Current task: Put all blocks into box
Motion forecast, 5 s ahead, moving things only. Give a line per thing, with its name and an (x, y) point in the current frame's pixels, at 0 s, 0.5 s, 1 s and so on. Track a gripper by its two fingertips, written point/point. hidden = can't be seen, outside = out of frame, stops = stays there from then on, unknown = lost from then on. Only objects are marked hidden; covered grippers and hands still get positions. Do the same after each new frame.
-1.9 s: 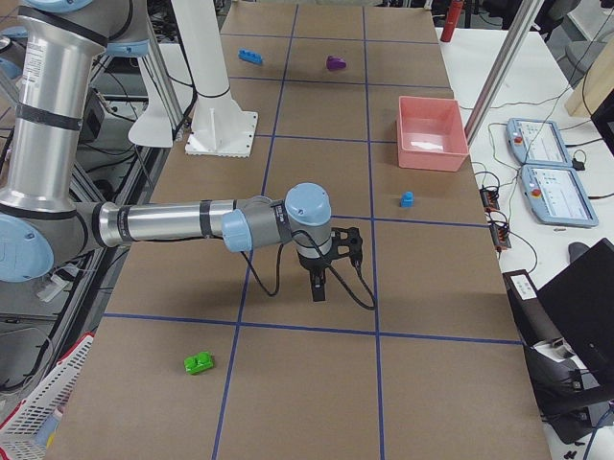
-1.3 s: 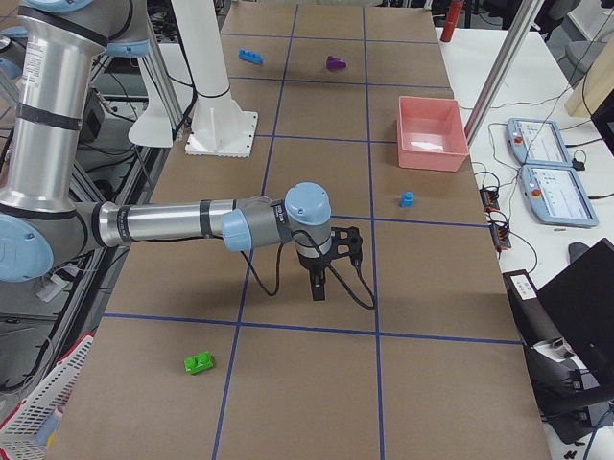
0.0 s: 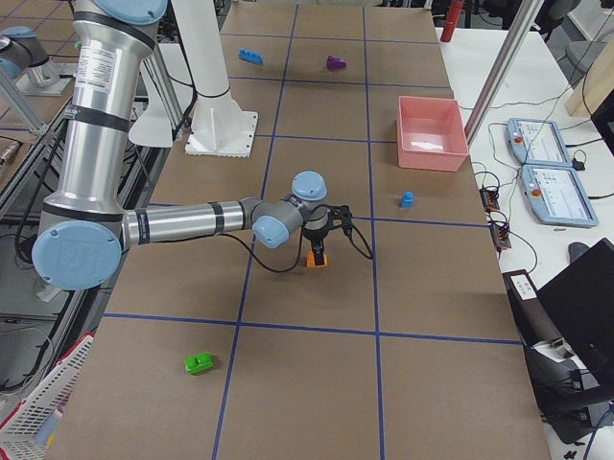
orange block: (317, 260) (317, 260) (320, 255) (332, 234) (359, 200) (396, 157) (418, 136) (429, 133) (421, 138) (410, 144) (410, 144)
robot's right gripper: (318, 239)/(320, 263) (315, 246)/(318, 269) (315, 254)/(316, 264) (321, 236)/(322, 245) (357, 192)/(359, 200) (395, 146)/(396, 153) (426, 120)/(427, 127) (429, 126)/(431, 132) (427, 127)/(428, 135) (430, 117)/(434, 132) (427, 115)/(430, 133)

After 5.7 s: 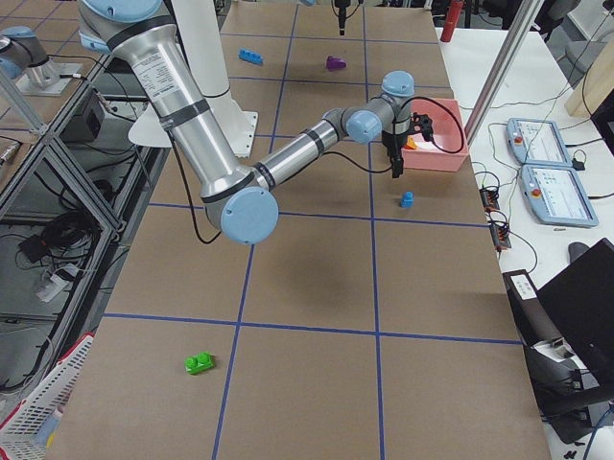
purple block: (336, 63) (336, 63) (336, 63) (337, 64) (350, 66) (362, 68) (386, 74) (418, 84) (424, 95) (425, 107) (425, 118)
robot's left gripper: (340, 27)/(339, 35) (334, 46)/(336, 56) (330, 53)/(333, 63) (331, 59)/(332, 63) (333, 60)/(334, 63) (351, 62)/(351, 65) (380, 73)/(380, 75) (414, 80)/(416, 83) (428, 87)/(430, 91) (424, 86)/(428, 96) (406, 71)/(405, 80)
robot's right gripper: (391, 156)/(396, 176) (376, 175)/(382, 196) (375, 177)/(381, 198) (375, 177)/(381, 198) (375, 177)/(381, 198) (375, 177)/(381, 198) (374, 178)/(381, 199) (375, 178)/(381, 199) (375, 178)/(381, 199) (374, 179)/(381, 200) (383, 192)/(389, 213)

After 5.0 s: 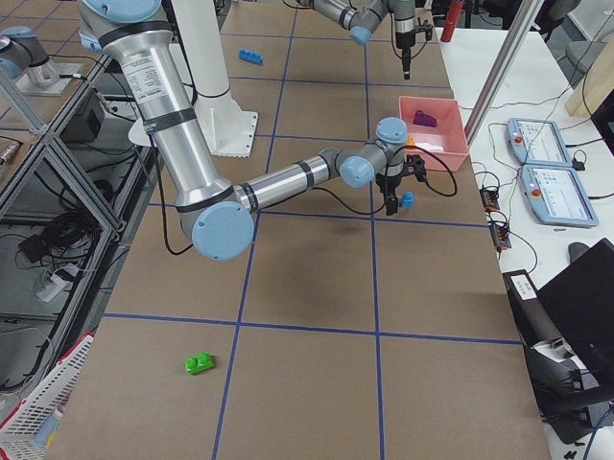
small blue block: (407, 199) (407, 199) (407, 199) (410, 195) (415, 189) (429, 153) (426, 150) stops
robot's left gripper: (405, 70)/(404, 79) (373, 45)/(366, 53) (368, 42)/(361, 50) (367, 43)/(360, 50) (367, 43)/(360, 51) (367, 43)/(360, 51) (367, 43)/(360, 51) (367, 43)/(360, 51) (356, 38)/(350, 46) (337, 31)/(331, 38) (318, 32)/(310, 38)
robot's right gripper: (383, 193)/(390, 213) (398, 191)/(403, 210) (403, 184)/(407, 202) (405, 189)/(409, 204) (417, 186)/(419, 192) (434, 144)/(435, 151) (438, 113)/(437, 119) (438, 108)/(438, 120) (436, 102)/(435, 119) (419, 105)/(421, 121) (381, 136)/(384, 154)

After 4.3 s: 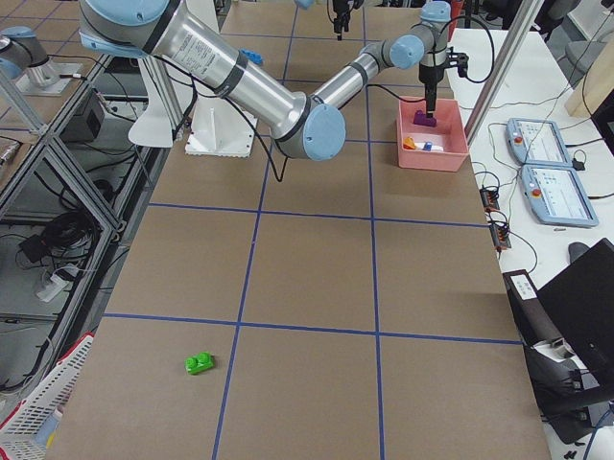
long blue block: (250, 57) (250, 57) (250, 57) (250, 57) (250, 57) (250, 57) (251, 57) (252, 57) (259, 59) (283, 64) (313, 72)
robot's left gripper: (344, 33)/(338, 41) (326, 30)/(318, 37) (307, 39)/(298, 44) (285, 41)/(274, 47) (270, 45)/(258, 51) (259, 51)/(248, 58) (257, 54)/(247, 61) (254, 58)/(250, 60) (261, 61)/(258, 63) (288, 66)/(286, 68) (318, 63)/(317, 64)
robot's right gripper: (428, 101)/(429, 118) (397, 123)/(400, 140) (355, 154)/(358, 173) (316, 186)/(319, 208) (294, 218)/(296, 244) (292, 225)/(294, 252) (292, 224)/(294, 251) (292, 224)/(294, 250) (299, 222)/(302, 248) (308, 223)/(311, 249) (310, 223)/(314, 249)

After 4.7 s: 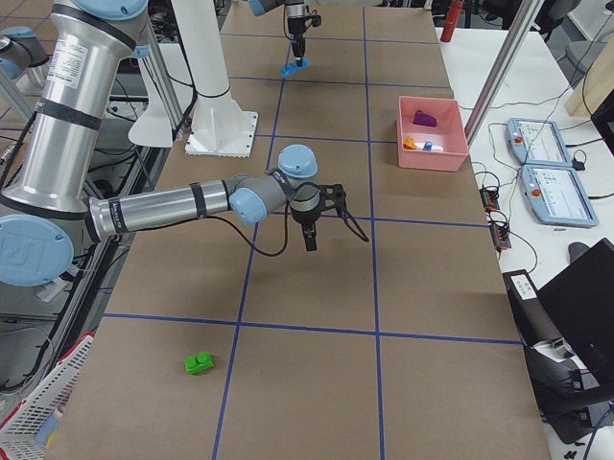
long blue block: (295, 67) (328, 75) (361, 82) (391, 86) (415, 89) (423, 93) (424, 112) (419, 140) stops
robot's left gripper: (301, 65)/(299, 66) (335, 66)/(334, 67) (367, 79)/(368, 82) (400, 84)/(402, 87) (421, 85)/(424, 89) (430, 88)/(433, 92) (428, 90)/(435, 97) (410, 80)/(415, 93) (387, 46)/(384, 58) (373, 12)/(365, 22) (366, 8)/(356, 17)
robot's right gripper: (309, 222)/(313, 248) (311, 223)/(314, 249) (311, 223)/(314, 249) (311, 223)/(314, 249) (309, 225)/(313, 251) (292, 245)/(298, 273) (265, 279)/(270, 310) (239, 304)/(240, 337) (220, 321)/(219, 354) (212, 333)/(213, 366) (207, 330)/(210, 363)

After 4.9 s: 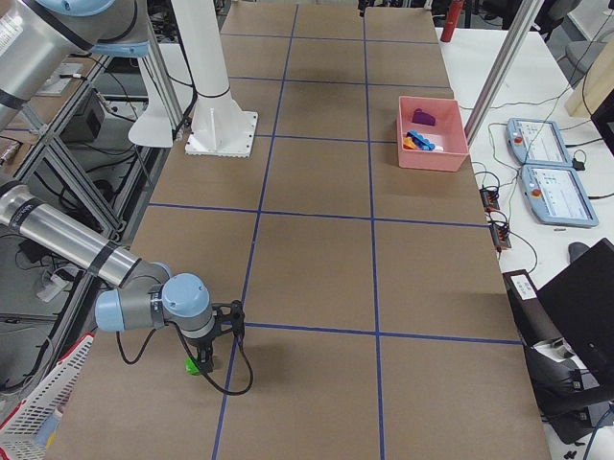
green block: (199, 363) (199, 363) (199, 363) (200, 362) (210, 357) (219, 351) (239, 334) (288, 285) (336, 230) (375, 181) (398, 149)
robot's left gripper: (368, 8)/(359, 17) (358, 4)/(349, 13) (355, 2)/(347, 11) (355, 2)/(347, 11) (356, 2)/(347, 11) (356, 1)/(347, 10) outside/(346, 5) outside outside stops
robot's right gripper: (209, 331)/(210, 364) (203, 334)/(206, 366) (203, 346)/(207, 379) (202, 351)/(206, 382) (203, 362)/(206, 376) (212, 356)/(215, 367) (238, 330)/(242, 340) (281, 282)/(284, 292) (339, 230)/(343, 239) (376, 173)/(379, 181) (405, 126)/(407, 132)

